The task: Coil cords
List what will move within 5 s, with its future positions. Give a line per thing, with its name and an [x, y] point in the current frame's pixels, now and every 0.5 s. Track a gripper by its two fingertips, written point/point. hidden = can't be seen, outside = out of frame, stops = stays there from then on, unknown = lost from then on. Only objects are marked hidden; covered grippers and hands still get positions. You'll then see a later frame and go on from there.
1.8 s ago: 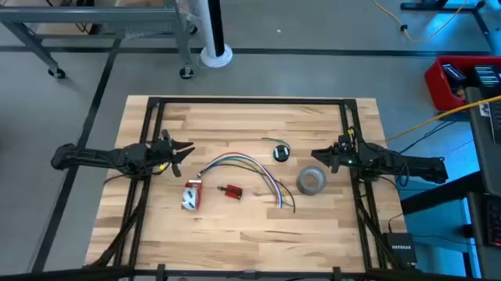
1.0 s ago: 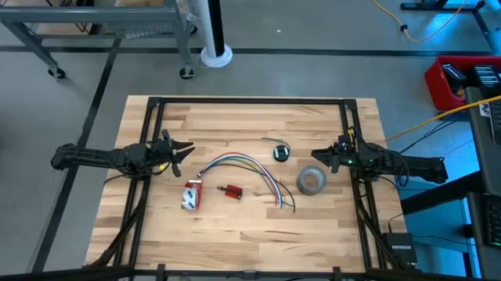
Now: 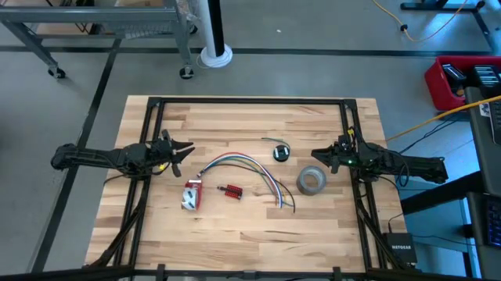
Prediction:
black spool of green wire: [281, 153] [281, 153] [281, 153] [281, 153] [281, 153] [281, 153] [281, 154] [277, 155] [276, 155] [274, 155] [270, 155]
robot's right gripper: [311, 155]/[312, 152] [313, 145]/[313, 144] [318, 134]/[319, 133] [314, 137]/[315, 136] [303, 137]/[310, 135] [291, 148]/[299, 145] [286, 151]/[292, 150] [282, 155]/[288, 155] [280, 155]/[285, 155] [279, 157]/[284, 156] [276, 154]/[281, 153]

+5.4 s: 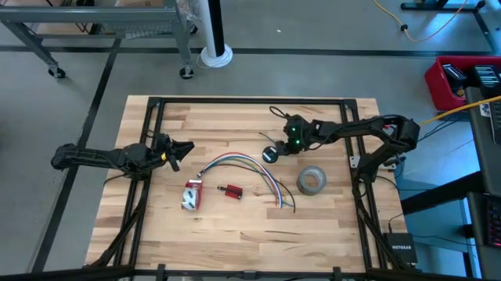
black spool of green wire: [270, 155] [266, 154] [265, 154] [265, 154] [264, 154] [262, 154] [260, 153] [257, 150] [239, 129] [228, 129] [226, 133]
robot's right gripper: [276, 155]/[281, 154] [271, 154]/[276, 154] [271, 154]/[275, 155] [269, 152]/[274, 152] [269, 152]/[274, 152] [264, 154]/[268, 155] [264, 155]/[267, 156] [260, 151]/[260, 151] [244, 133]/[244, 133] [233, 134]/[233, 134] [232, 137]/[232, 137]

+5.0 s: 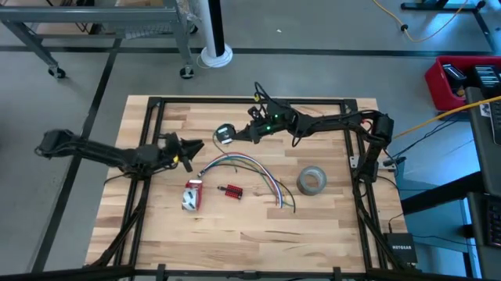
black spool of green wire: [226, 133] [226, 133] [227, 137] [228, 137] [225, 127] [226, 118] [244, 123] [253, 143] [249, 157] [247, 162] [249, 153]
robot's left gripper: [203, 142]/[205, 144] [216, 141]/[218, 144] [216, 136]/[217, 136] [219, 124]/[219, 124] [214, 127]/[215, 127] [214, 136]/[214, 137] [211, 136]/[211, 136] [210, 117]/[210, 117] [209, 113]/[210, 113] [202, 110]/[209, 113] [198, 118]/[205, 122]
robot's right gripper: [232, 137]/[232, 137] [232, 138]/[232, 138] [234, 141]/[234, 141] [235, 146]/[235, 146] [234, 143]/[234, 143] [233, 117]/[233, 117] [251, 129]/[251, 129] [260, 147]/[260, 147] [257, 168]/[257, 168] [250, 158]/[250, 158] [249, 131]/[249, 131]

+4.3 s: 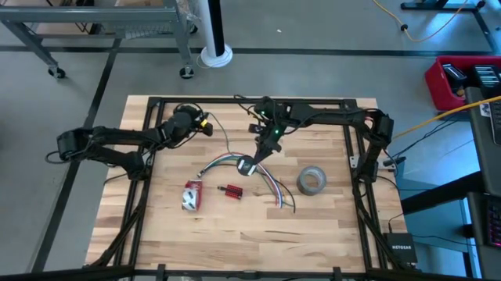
black spool of green wire: [247, 165] [248, 157] [250, 148] [251, 139] [252, 144] [255, 152] [258, 165] [258, 167] [256, 167] [252, 163] [242, 144]
robot's left gripper: [203, 111]/[208, 113] [201, 113]/[209, 115] [189, 117]/[197, 120] [221, 134]/[224, 138] [231, 145]/[233, 149] [236, 152]/[237, 157] [250, 156]/[252, 162] [251, 159]/[252, 165] [252, 162]/[252, 166] [252, 163]/[252, 163] [251, 144]/[251, 144]
robot's right gripper: [254, 165]/[254, 165] [248, 141]/[248, 141] [253, 131]/[253, 131] [258, 139]/[258, 139] [258, 144]/[258, 144] [262, 153]/[262, 153] [265, 164]/[265, 164] [264, 166]/[264, 166] [263, 166]/[263, 166] [261, 165]/[261, 165] [258, 162]/[258, 160]

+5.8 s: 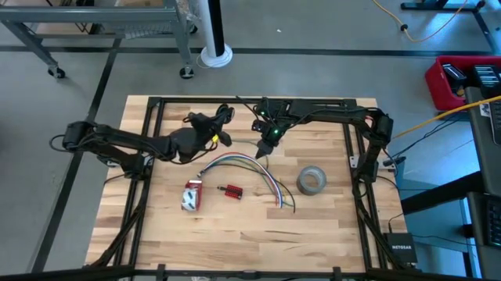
black spool of green wire: [225, 115] [217, 118] [202, 124] [200, 132] [214, 138] [234, 137] [246, 136] [254, 135] [255, 137] [260, 139] [263, 139]
robot's left gripper: [226, 113]/[226, 113] [218, 123]/[218, 123] [196, 122]/[196, 122] [195, 133]/[195, 133] [206, 141]/[206, 141] [229, 139]/[229, 139] [247, 136]/[247, 136] [249, 136]/[249, 136] [249, 138]/[249, 138] [256, 137]/[256, 137] [258, 139]/[258, 139]
robot's right gripper: [256, 159]/[258, 156] [260, 161]/[262, 159] [271, 153]/[272, 151] [295, 135]/[294, 131] [289, 131]/[288, 129] [273, 138]/[272, 139] [268, 147]/[266, 145] [265, 143]/[265, 140] stops

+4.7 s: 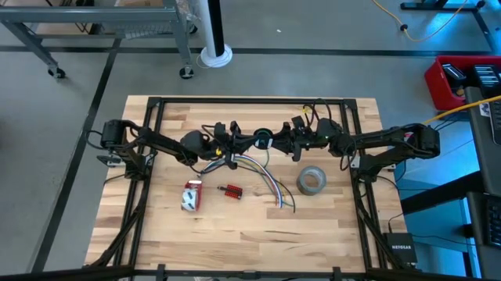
black spool of green wire: [263, 139] [263, 140] [264, 140] [268, 141] [277, 132] [279, 128] [278, 130] [271, 137] stops
robot's left gripper: [258, 139]/[258, 139] [258, 138]/[258, 138] [259, 138]/[259, 142] [258, 129]/[258, 135] [259, 131]/[261, 136] [261, 139]/[262, 144] [260, 134]/[261, 139] [263, 137]/[263, 142] [262, 136]/[263, 141] [259, 129]/[260, 134] [260, 137]/[261, 142]
robot's right gripper: [266, 142]/[265, 138] [265, 143]/[265, 143] [266, 144]/[266, 144] [271, 144]/[271, 144] [283, 137]/[283, 137] [284, 131]/[284, 131] [283, 135]/[283, 135] [276, 142]/[276, 142] stops

